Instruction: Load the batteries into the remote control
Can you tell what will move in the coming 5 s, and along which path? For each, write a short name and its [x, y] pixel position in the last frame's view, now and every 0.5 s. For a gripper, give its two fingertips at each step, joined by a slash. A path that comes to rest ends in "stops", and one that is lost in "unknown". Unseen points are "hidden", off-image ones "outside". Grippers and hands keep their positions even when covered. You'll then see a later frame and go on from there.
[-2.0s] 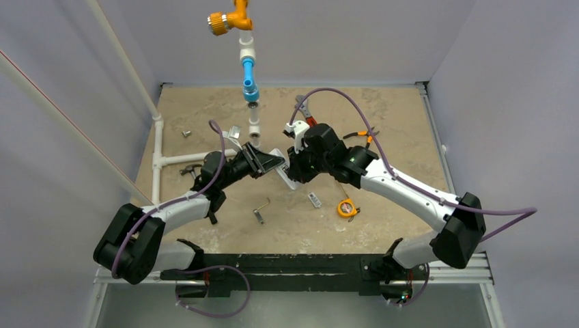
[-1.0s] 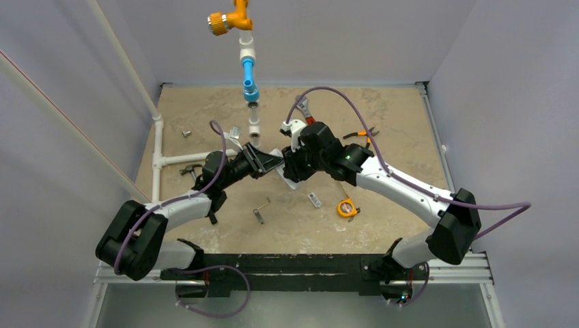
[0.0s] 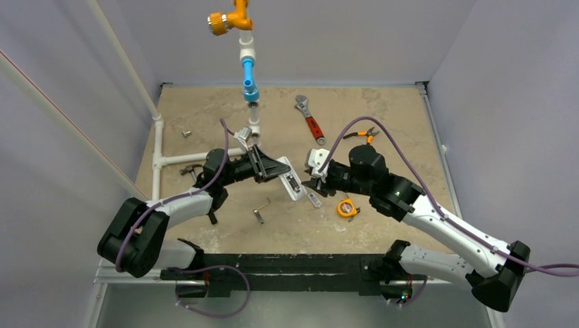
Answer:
robot's right gripper: [302, 181]/[305, 171] [302, 199]/[301, 190] [301, 201]/[298, 191] [297, 194]/[295, 185] [296, 194]/[294, 185] [296, 195]/[294, 187] [295, 194]/[294, 188] [294, 191]/[293, 186] [292, 189]/[291, 186] [285, 190]/[285, 187] [285, 187]/[285, 184]

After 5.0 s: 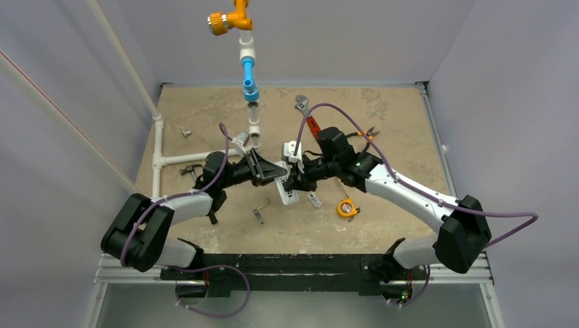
white remote control: [286, 183] [285, 183] [281, 178] [281, 178] [280, 177] [280, 176] [281, 174] [281, 172] [280, 172] [278, 169] [279, 166]
robot's left gripper: [286, 173]/[287, 170] [285, 173]/[286, 171] [281, 166]/[283, 165] [281, 166]/[283, 165] [281, 166]/[283, 165] [279, 165]/[281, 164] [278, 164]/[281, 163] [279, 162]/[281, 161] [278, 164]/[280, 163] [276, 159]/[278, 158] [276, 157]/[279, 155]
robot's right gripper: [285, 187]/[285, 184] [295, 168]/[300, 157] [288, 171]/[300, 161] [283, 175]/[292, 167] [282, 177]/[287, 173] [284, 174]/[285, 173] [286, 171]/[287, 170] [287, 169]/[288, 168] [285, 168]/[296, 158] [271, 185]/[286, 172] [276, 185]/[285, 177]

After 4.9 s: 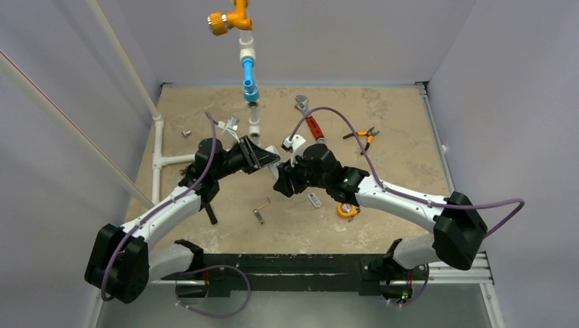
robot's left gripper: [276, 157]/[279, 156] [276, 156]/[279, 155] [275, 158]/[281, 155] [275, 158]/[280, 155] [277, 159]/[280, 157] [278, 159]/[281, 157] [267, 155]/[270, 153] stops
robot's right gripper: [275, 186]/[284, 178] [278, 183]/[287, 173] [280, 185]/[288, 174] [282, 187]/[290, 177] [283, 186]/[291, 176] [283, 186]/[292, 176] [303, 169]/[320, 160] [306, 190]/[323, 181] [308, 202]/[320, 194] [312, 205]/[321, 199] [312, 204]/[319, 200]

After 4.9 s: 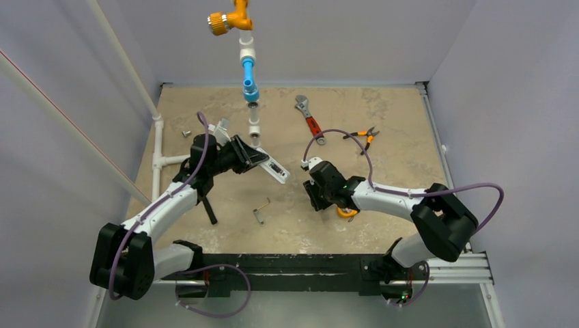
white remote control: [271, 165] [271, 166] [272, 166] [274, 164] [278, 166] [284, 169] [288, 167] stops
robot's left gripper: [265, 158]/[267, 156] [265, 159]/[268, 156] [266, 159]/[268, 156] [267, 157]/[270, 155] [269, 156]/[272, 154] [279, 162]/[282, 160] [285, 158]/[287, 156] stops
robot's right gripper: [313, 204]/[318, 200] [314, 205]/[320, 201] [314, 205]/[319, 202] [313, 194]/[318, 190] [312, 178]/[317, 174] [305, 181]/[309, 176] [301, 183]/[305, 178] [300, 179]/[303, 175] stops

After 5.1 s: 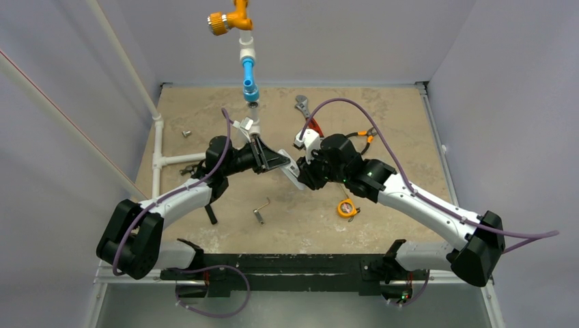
robot's right gripper: [299, 178]/[303, 173] [299, 178]/[303, 174] [300, 179]/[304, 174] [299, 179]/[303, 174] [298, 178]/[302, 173] [294, 179]/[303, 169] [292, 176]/[304, 162] [324, 149]/[341, 147] [339, 154]/[349, 159] [316, 165]/[324, 163] [308, 171]/[316, 170]

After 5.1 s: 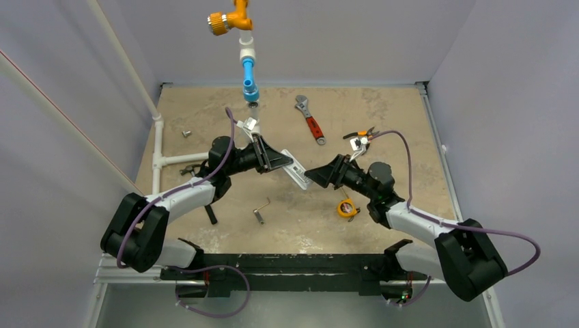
white remote control: [296, 169] [295, 169] [295, 170] [296, 167] [297, 161] [296, 161] [296, 161] [303, 161] [302, 177] [297, 196] [296, 195]
robot's left gripper: [291, 161]/[292, 160] [291, 161]/[292, 160] [290, 162]/[292, 160] [292, 159]/[293, 158] [293, 151]/[294, 151] [293, 152]/[294, 152] [292, 152]/[293, 152] [288, 154]/[294, 151] [264, 155]/[281, 149] [260, 162]/[278, 155] [261, 163]/[279, 156]
robot's right gripper: [305, 172]/[313, 170] [302, 173]/[308, 172] [302, 173]/[305, 172] [300, 173]/[308, 168] [299, 171]/[303, 168] [300, 167]/[301, 165] [299, 167]/[300, 167] [305, 167]/[307, 166] [306, 186]/[310, 183] [300, 202]/[304, 199] [299, 203]/[307, 197]

